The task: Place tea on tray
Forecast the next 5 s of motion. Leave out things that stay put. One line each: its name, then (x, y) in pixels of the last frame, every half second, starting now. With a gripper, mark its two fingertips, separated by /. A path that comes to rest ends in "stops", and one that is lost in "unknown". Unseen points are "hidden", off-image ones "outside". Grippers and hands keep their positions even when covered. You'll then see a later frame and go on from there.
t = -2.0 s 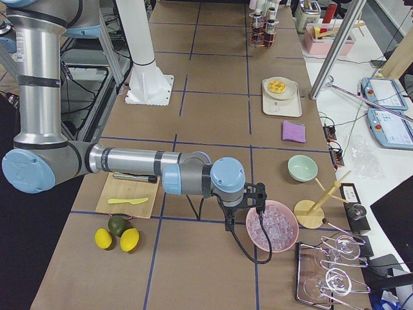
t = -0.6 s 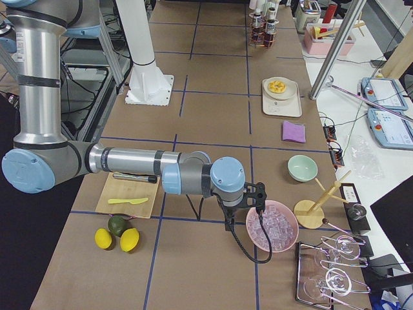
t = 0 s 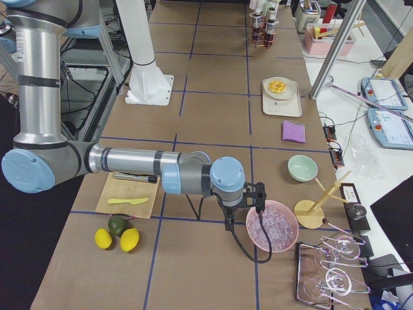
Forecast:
dark tea bottle with white cap: (257, 26) (257, 26) (257, 26) (257, 26) (257, 26) (257, 26) (257, 26) (257, 26) (258, 21) (258, 16) (255, 11)
robot's left gripper: outside outside outside outside outside/(252, 3) (255, 7)/(255, 13) (257, 9)/(257, 15) (258, 12)/(258, 14) (258, 10)/(258, 12) (262, 1)/(262, 3) outside

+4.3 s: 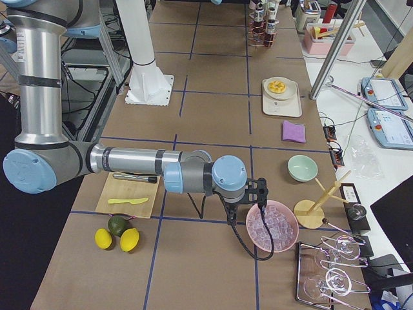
dark tea bottle with white cap: (259, 18) (256, 13) (253, 9) (250, 8) (244, 29) (238, 50) (235, 63) (235, 70) (234, 76) (231, 78) (229, 79)
robot's left gripper: (260, 5)/(260, 8) outside outside outside (250, 4)/(251, 6) (241, 33)/(240, 36) (239, 51)/(239, 54) (240, 59)/(240, 62) (239, 60)/(239, 63) (236, 63)/(236, 66) (235, 64)/(235, 67)

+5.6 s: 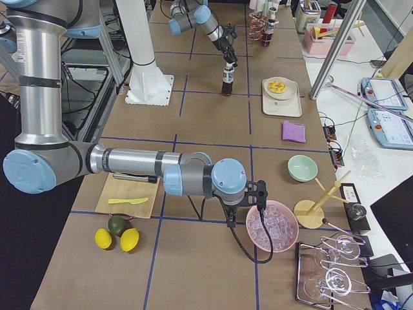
robot's left gripper: (235, 63)/(235, 67) (234, 58)/(233, 67) (232, 49)/(230, 57) (237, 34)/(236, 43) (237, 21)/(236, 31) (232, 14)/(229, 23) (230, 13)/(227, 22) stops
robot's right gripper: (233, 195)/(232, 219) (233, 194)/(233, 219) (239, 185)/(241, 210) (250, 162)/(254, 185) (262, 115)/(264, 133) (250, 78)/(249, 94) (236, 60)/(235, 73) (234, 56)/(233, 67) (230, 59)/(229, 68) (231, 61)/(230, 68) (230, 64)/(229, 69)

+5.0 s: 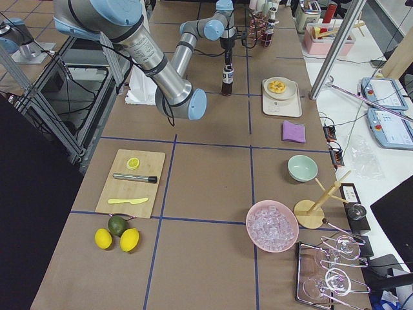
dark tea bottle with white cap: (227, 80) (228, 78) (247, 83) (269, 90) (280, 94) (284, 95) stops
robot's left gripper: (228, 14)/(226, 22) (228, 14)/(226, 22) (229, 13)/(226, 22) (229, 13)/(227, 21) (230, 11)/(227, 19) (230, 10)/(227, 18) (230, 10)/(227, 18) (230, 10)/(227, 18) (230, 10)/(227, 18) (230, 9)/(227, 17) (229, 1)/(227, 8)
robot's right gripper: (230, 64)/(229, 69) (229, 62)/(229, 66) (248, 62)/(248, 65) (274, 71)/(274, 75) (285, 78)/(285, 82) (286, 78)/(287, 82) (285, 79)/(286, 83) (285, 80)/(285, 84) (285, 75)/(286, 85) (284, 68)/(285, 81) (264, 82)/(266, 96)

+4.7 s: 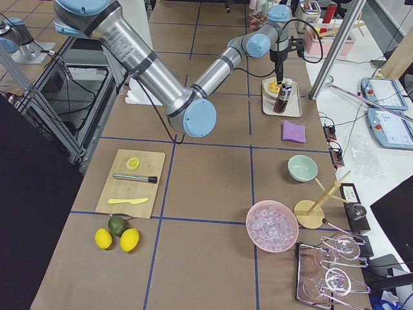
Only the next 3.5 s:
robot's left gripper: (230, 6)/(227, 13) outside/(227, 4) outside stops
robot's right gripper: (277, 71)/(278, 85) (255, 96)/(257, 110) (243, 135)/(248, 153) (225, 175)/(230, 198) (216, 195)/(218, 219) (212, 202)/(213, 227) stops

